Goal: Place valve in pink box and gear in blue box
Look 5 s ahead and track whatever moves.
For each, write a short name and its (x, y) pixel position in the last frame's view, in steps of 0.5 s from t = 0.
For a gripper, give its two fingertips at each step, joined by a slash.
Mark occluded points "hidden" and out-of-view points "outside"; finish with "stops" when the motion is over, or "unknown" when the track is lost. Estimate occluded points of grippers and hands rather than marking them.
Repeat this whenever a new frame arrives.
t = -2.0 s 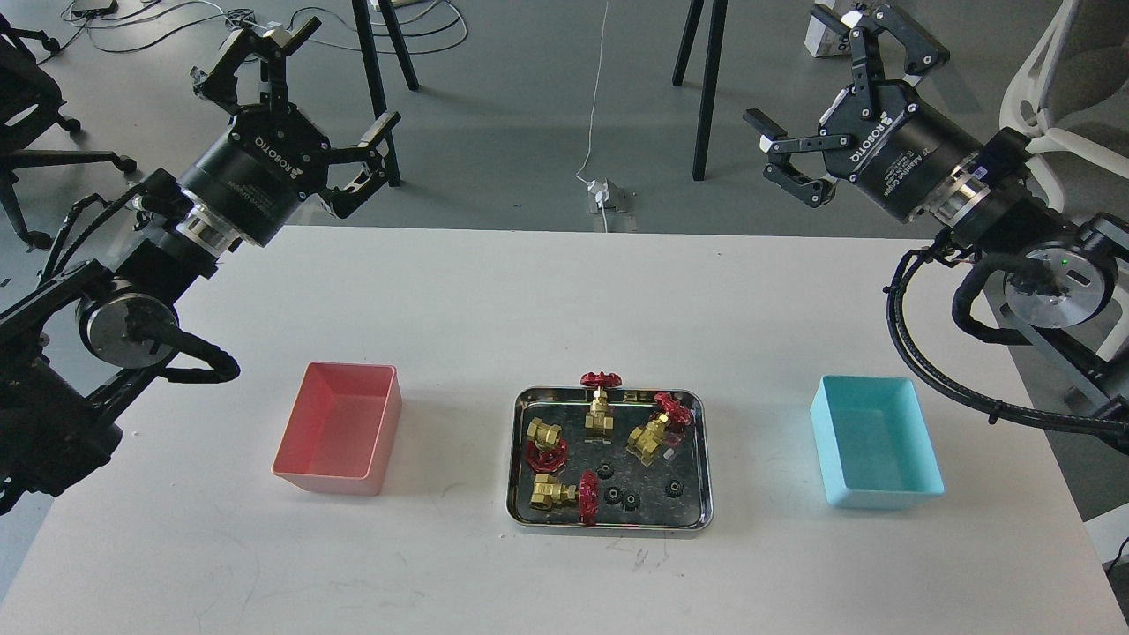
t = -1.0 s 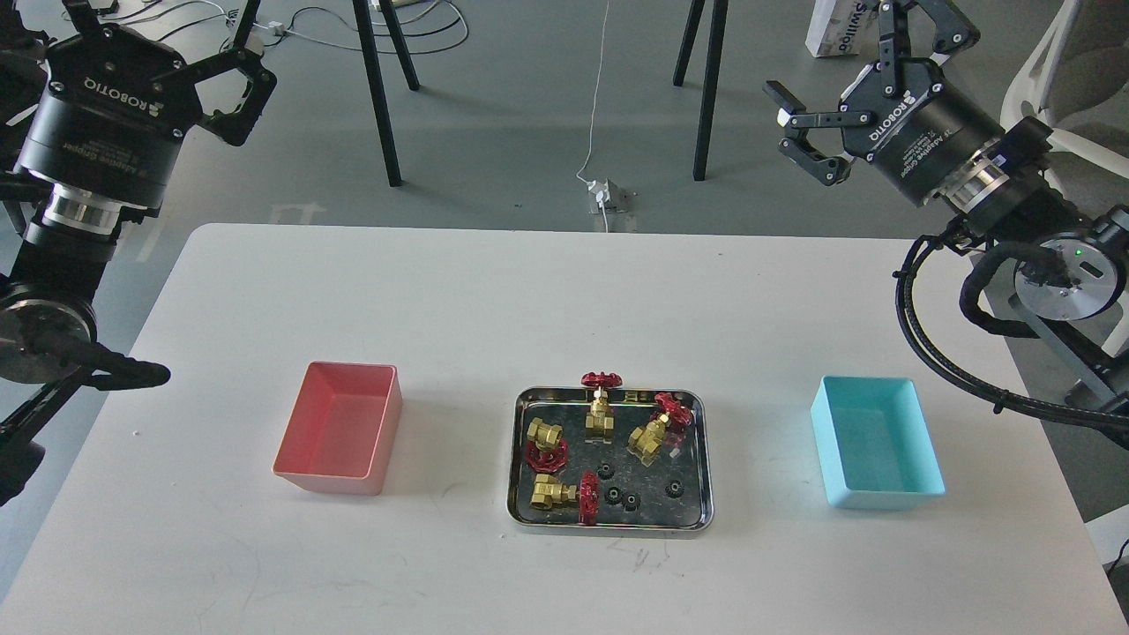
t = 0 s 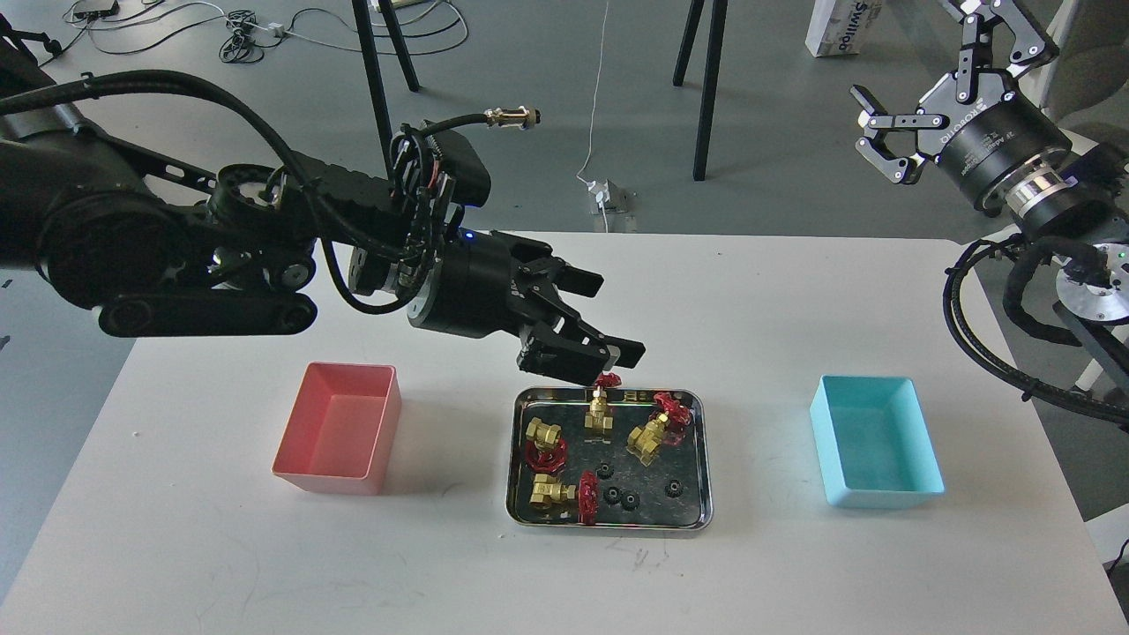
robot's left gripper: (636, 336)/(597, 274) (627, 351)/(607, 275) (549, 406)/(529, 340) (534, 415)/(513, 352) (553, 426)/(530, 363) (563, 456)/(543, 399) (558, 443)/(540, 397) (550, 443)/(534, 401) (547, 433)/(538, 410) (544, 438)/(538, 422) (544, 436)/(540, 426)
robot's right gripper: outside/(867, 81) (951, 28)/(873, 109) (945, 46)/(870, 124) (968, 5)/(882, 87) outside outside outside outside outside outside outside/(913, 3)

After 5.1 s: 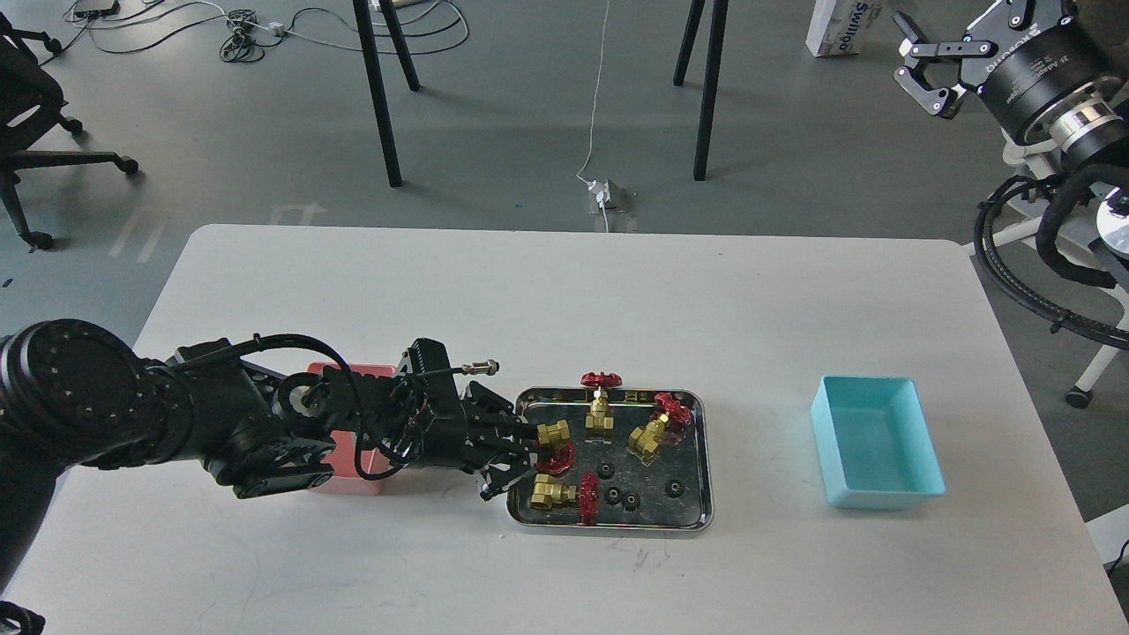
brass valve with red handwheel: (552, 446) (552, 440) (551, 431) (549, 412) (466, 299) (370, 309) (306, 362) (325, 390) (337, 420) (346, 446) (348, 453)
robot's left gripper: (543, 436)/(540, 427) (541, 435)/(537, 425) (524, 436)/(521, 427) (549, 412)/(545, 403) (476, 230)/(469, 224) (351, 303)/(344, 299) (290, 364)/(282, 360) (308, 389)/(300, 384) (337, 404)/(323, 395) (345, 411)/(312, 391) (357, 163)/(323, 166)
robot's right gripper: outside/(910, 6) outside/(906, 16) outside/(900, 28) outside/(898, 33) outside/(909, 23) outside outside outside outside outside outside

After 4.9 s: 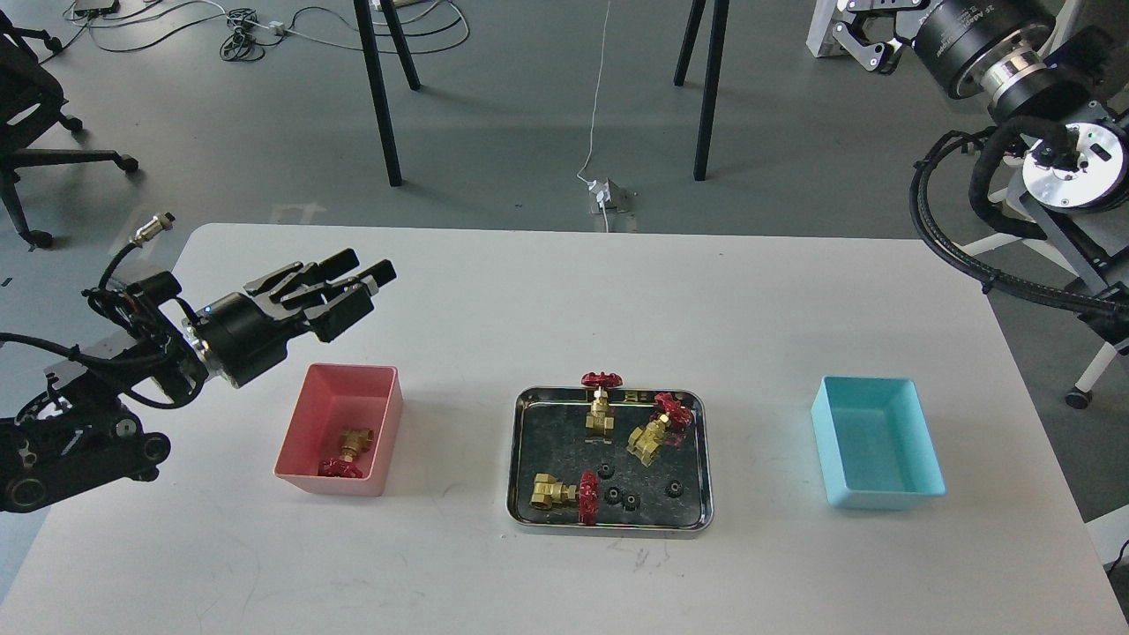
robot's left gripper: (378, 265)/(342, 256) outside outside/(360, 50) outside/(405, 73) outside/(398, 62) outside/(417, 65) outside/(430, 66) outside/(433, 67) outside/(432, 70) outside/(438, 72) outside/(440, 75)
robot's right gripper: outside outside/(767, 72) (615, 318)/(667, 280) (668, 479)/(701, 416) (653, 472)/(676, 426) (681, 484)/(696, 440) (657, 490)/(671, 448) (648, 503)/(662, 461) stops

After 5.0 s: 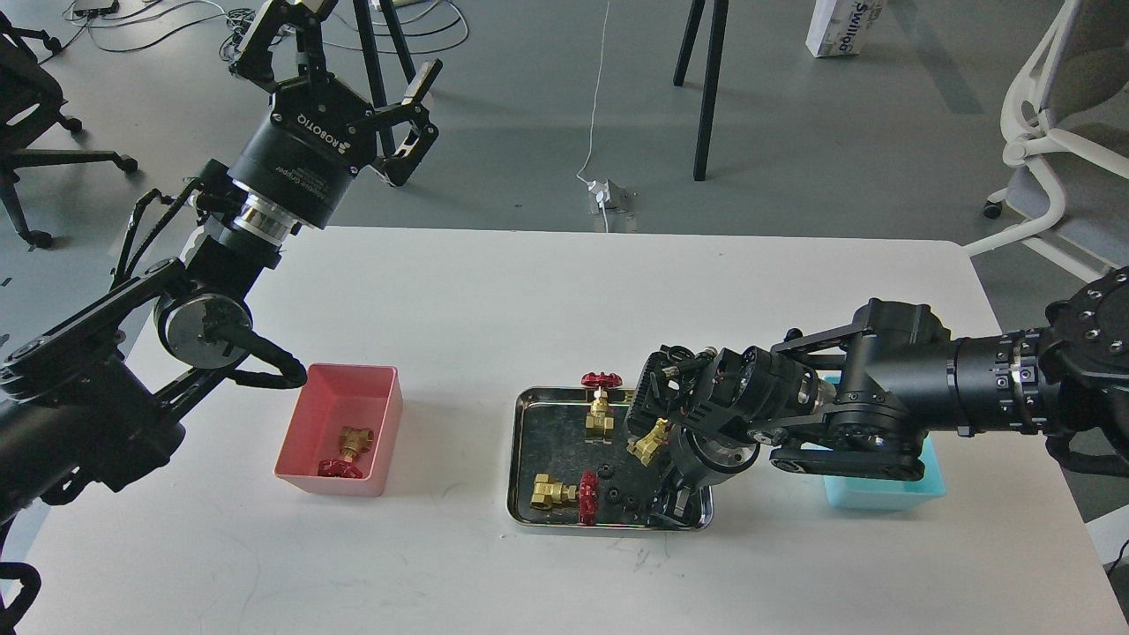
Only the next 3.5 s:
robot's left gripper: outside/(440, 75) (361, 5)/(439, 80) (361, 4)/(439, 79) (360, 1)/(439, 76) (362, 10)/(441, 85) (364, 32)/(440, 104) (361, 55)/(435, 124) outside/(349, 40)
robot's right gripper: (654, 504)/(668, 463) (659, 509)/(670, 477) (662, 497)/(666, 484) (649, 461)/(653, 453) (781, 299)/(788, 292) (932, 393)/(949, 384) (918, 431)/(969, 407) (921, 80)/(941, 150)

